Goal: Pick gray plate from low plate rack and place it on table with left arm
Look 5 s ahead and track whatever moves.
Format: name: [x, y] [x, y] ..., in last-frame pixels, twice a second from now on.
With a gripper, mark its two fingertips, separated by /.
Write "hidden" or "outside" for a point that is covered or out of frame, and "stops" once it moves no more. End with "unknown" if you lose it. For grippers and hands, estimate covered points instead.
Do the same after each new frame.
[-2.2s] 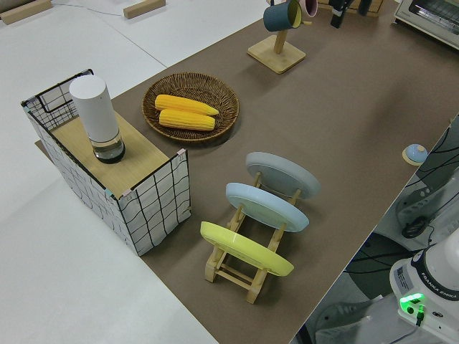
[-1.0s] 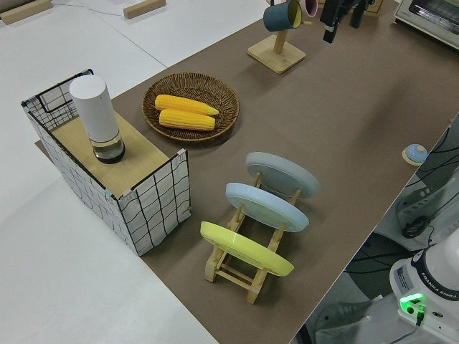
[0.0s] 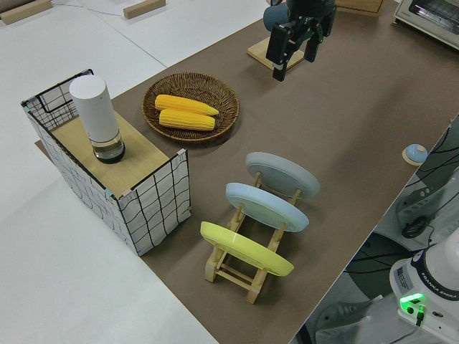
gray plate: [283, 176] [283, 176] [283, 176] [283, 176] [283, 176] [283, 176] [285, 174] [289, 170] [307, 148] [331, 119] [351, 98]
robot's left gripper: [306, 62]/[278, 79] [291, 88]/[264, 107] [285, 111]/[260, 131] [283, 132]/[258, 152] [280, 150]/[257, 171] [281, 156]/[260, 175] [271, 166]/[268, 169] [275, 160]/[272, 163] [297, 131]/[294, 134] [321, 103]/[319, 105] [338, 84]/[336, 87]

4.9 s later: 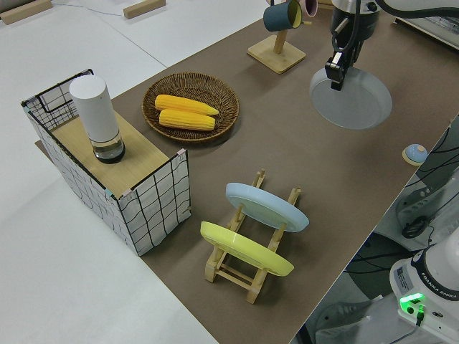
gray plate: [351, 98] [354, 100] [357, 102] hidden hidden hidden hidden [349, 140] [342, 145] [333, 152] [325, 157]
robot's left gripper: [337, 86]/[335, 90] [338, 81]/[336, 85] [339, 96]/[336, 101] [331, 114]/[329, 118] [326, 128]/[323, 132] [325, 136]/[322, 140] [324, 137]/[322, 140] [322, 140]/[319, 143] [326, 134]/[313, 151] [327, 124]/[306, 149] [320, 116]/[297, 139]

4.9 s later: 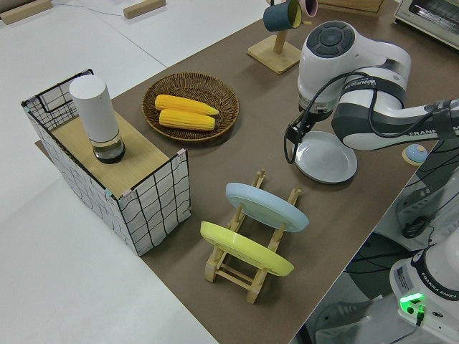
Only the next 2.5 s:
robot's left gripper: [322, 116]/[299, 140] [320, 95]/[294, 117] [326, 57]/[299, 80] [339, 37]/[311, 60] [348, 36]/[321, 50] [346, 35]/[320, 49]

